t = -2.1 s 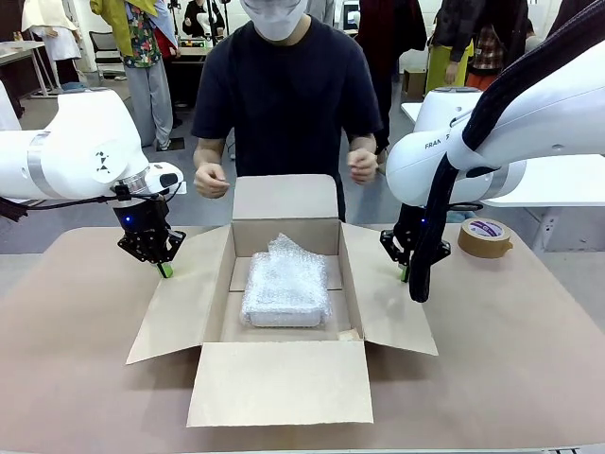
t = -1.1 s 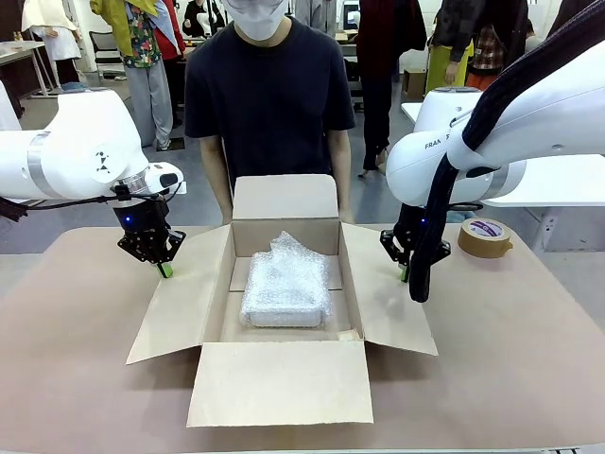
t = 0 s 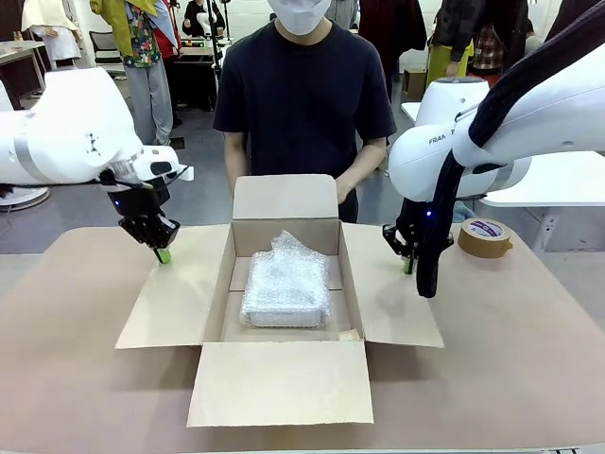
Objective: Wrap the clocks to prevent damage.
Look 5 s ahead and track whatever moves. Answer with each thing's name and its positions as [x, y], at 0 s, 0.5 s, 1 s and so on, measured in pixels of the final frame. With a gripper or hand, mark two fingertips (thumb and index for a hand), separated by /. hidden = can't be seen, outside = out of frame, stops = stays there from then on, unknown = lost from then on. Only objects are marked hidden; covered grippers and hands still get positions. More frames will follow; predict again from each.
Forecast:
hand on the left: [251, 210]/[250, 225] [255, 201]/[256, 216] [261, 197]/[264, 210] [249, 212]/[247, 227] [262, 211]/[254, 215] [240, 277]/[216, 304] [218, 317]/[192, 362] [216, 264]/[224, 305] [270, 252]/[245, 287] [271, 256]/[245, 288] [271, 260]/[245, 289]
hand on the right: [326, 191]/[322, 204] [320, 184]/[312, 198] [320, 182]/[311, 196] [321, 178]/[311, 189] [283, 220]/[282, 228] [282, 220]/[282, 230] [281, 220]/[282, 231] [281, 220]/[281, 230] [288, 219]/[288, 229] [315, 219]/[317, 231] [342, 219]/[346, 234]
robot's left gripper: [165, 258]/[165, 258] [103, 216]/[103, 216] [75, 197]/[75, 196] [86, 199]/[87, 199] [81, 208]/[81, 207] stops
robot's right gripper: [409, 268]/[409, 268] [482, 197]/[481, 197] [546, 184]/[546, 184] [549, 192]/[549, 192] [531, 193]/[531, 193] [533, 215]/[533, 215] [535, 210]/[535, 210] [536, 211]/[536, 211] [536, 211]/[536, 211] [536, 211]/[536, 211] [532, 231]/[532, 232]

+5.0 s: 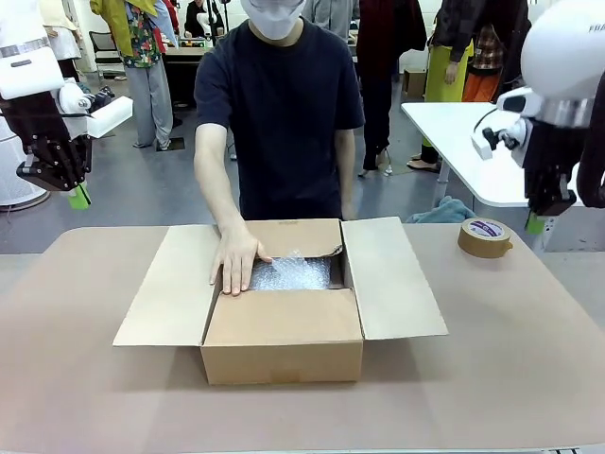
cardboard box: [282, 301] [282, 301] [282, 301] [282, 301] [282, 301] [282, 301] [281, 300] [277, 293] [260, 296] [257, 299] [256, 301]
robot's right gripper: [532, 231]/[532, 232] [497, 243]/[497, 243] [491, 252]/[491, 253] [487, 248]/[487, 249] [449, 252]/[449, 252] [425, 275]/[426, 275] [394, 263]/[394, 263] [382, 239]/[382, 239] [353, 250]/[353, 251] [341, 261]/[341, 261] [341, 263]/[341, 263]

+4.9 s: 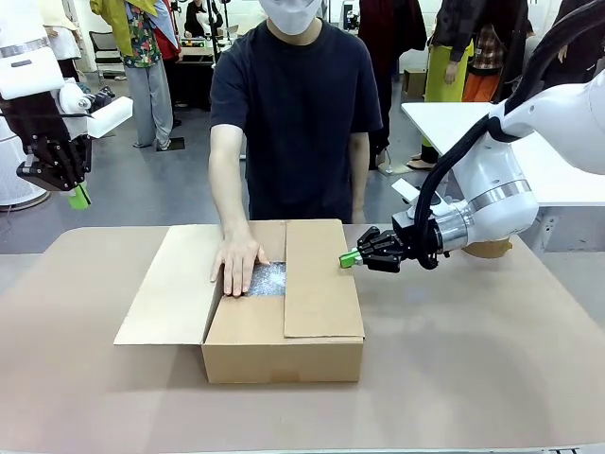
hand on the left: [269, 264]/[246, 290] [272, 229]/[257, 248] [264, 206]/[260, 215] [238, 230]/[234, 243] [236, 230]/[233, 243] [234, 231]/[231, 244] [235, 231]/[232, 244] [243, 229]/[240, 242] [254, 227]/[251, 240] stops
hand on the right: [352, 223]/[355, 237] [350, 224]/[354, 238] [346, 225]/[350, 239] [340, 226]/[343, 240] [338, 225]/[341, 239] [335, 225]/[338, 239] [335, 225]/[338, 239] [343, 224]/[346, 238] [354, 224]/[356, 238] stops
robot's left gripper: [80, 206]/[81, 206] [80, 206]/[81, 206] [80, 206]/[81, 206] [84, 205]/[84, 204] [84, 209]/[84, 209] [71, 232]/[71, 232] [72, 232]/[72, 232] [76, 232]/[76, 232] [96, 251]/[96, 251] [116, 282]/[116, 282] [147, 283]/[147, 283]

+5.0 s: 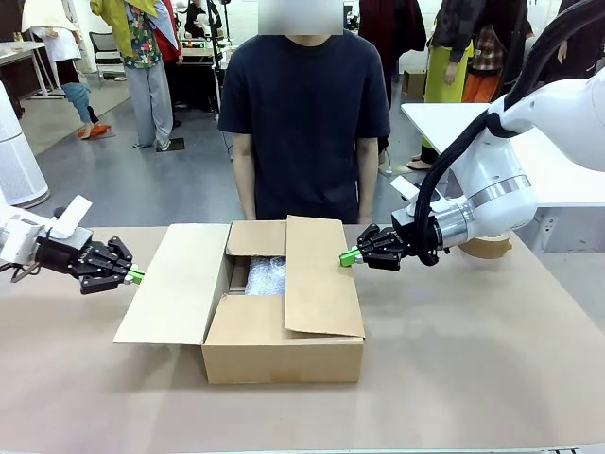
cardboard box: [256, 300] [255, 299] [267, 294] [283, 300] stops
brown tape roll: [485, 237] [485, 237] [485, 237] [485, 237] [485, 237] [473, 234] [373, 181] [318, 158] [290, 197] [280, 243] [283, 241]
hand on the left: [259, 226]/[256, 239] [258, 227]/[255, 240] [257, 227]/[254, 240] [256, 227]/[253, 240] [258, 227]/[255, 240] [266, 225]/[261, 238] [305, 172]/[307, 186] [303, 145]/[306, 156] [279, 208]/[281, 217] [278, 287]/[279, 295] [286, 325]/[287, 335]
hand on the right: [357, 227]/[360, 241] [357, 227]/[360, 241] [357, 226]/[360, 240] [357, 224]/[360, 238] [435, 209]/[452, 207] [448, 218]/[465, 219] [374, 168]/[375, 176] [324, 146]/[323, 155] [289, 169]/[298, 184] [274, 212]/[293, 230] [277, 224]/[297, 240]
robot's left gripper: [147, 283]/[147, 283] [170, 266]/[170, 266] [203, 237]/[203, 237] [226, 255]/[226, 255] [233, 257]/[233, 257] stops

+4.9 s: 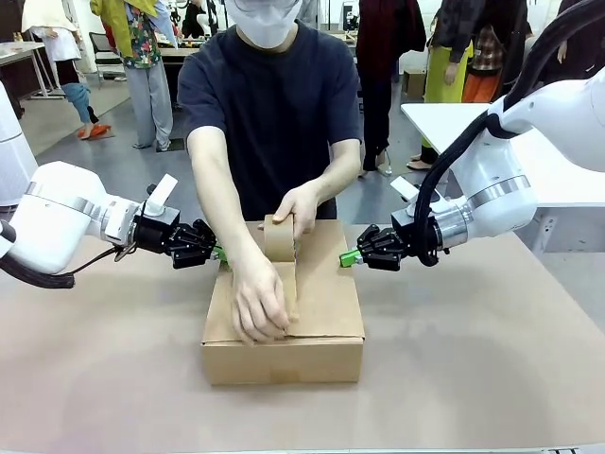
brown tape roll: [282, 238] [286, 249] [286, 250] [283, 250] [283, 233] [282, 210] [285, 201] [284, 199] [284, 210] [286, 221] [286, 222]
hand on the left: [286, 318]/[287, 327] [287, 348]/[285, 363] [291, 357]/[286, 380] [307, 345]/[293, 371] [317, 338]/[296, 366] [317, 338]/[296, 366] [316, 336]/[296, 365] [317, 334]/[296, 364] [317, 333]/[294, 364] [324, 340]/[301, 370] [328, 288]/[328, 318]
hand on the right: [275, 219]/[296, 236] [282, 239]/[301, 252] [281, 242]/[301, 254] [280, 230]/[296, 247] [280, 208]/[293, 226] [279, 189]/[292, 204] [278, 179]/[290, 194] [279, 182]/[291, 195] [282, 198]/[294, 208] [283, 211]/[296, 218] [284, 211]/[298, 219]

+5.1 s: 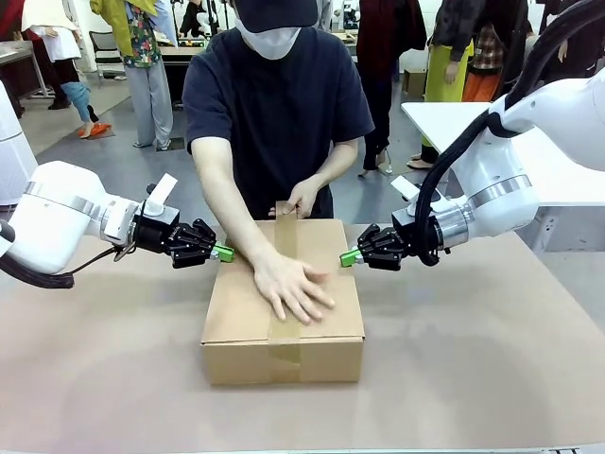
brown tape roll: [286, 222] [287, 222] [363, 227] [438, 232] [483, 235] stops
hand on the left: [328, 275]/[334, 305] [303, 217]/[317, 233] [303, 218]/[316, 230] [303, 219]/[316, 227] [292, 221]/[303, 228] [267, 224]/[271, 234] [242, 227]/[240, 240] [233, 221]/[228, 233] [243, 199]/[237, 204] [223, 220]/[218, 262] [233, 216]/[225, 251]
hand on the right: [285, 211]/[298, 219] [285, 210]/[298, 219] [351, 210]/[365, 216] [416, 210]/[433, 213] [437, 212]/[454, 216] [394, 217]/[406, 226] [351, 222]/[358, 235] [338, 215]/[350, 227] [329, 196]/[335, 201] [341, 212]/[352, 253] [337, 211]/[348, 244]
robot's left gripper: [233, 257]/[233, 257] [233, 257]/[233, 257] [233, 257]/[233, 257] [233, 257]/[233, 257] [233, 257]/[233, 257] [233, 257]/[233, 257] [229, 256]/[229, 256] [167, 216]/[167, 216] [106, 176]/[106, 176] [111, 181]/[111, 181] [111, 180]/[111, 180]
robot's right gripper: [341, 262]/[342, 262] [341, 262]/[342, 262] [341, 262]/[342, 262] [341, 262]/[342, 262] [341, 262]/[342, 262] [341, 262]/[342, 262] [344, 260]/[344, 260] [378, 208]/[379, 208] [441, 160]/[441, 160] stops

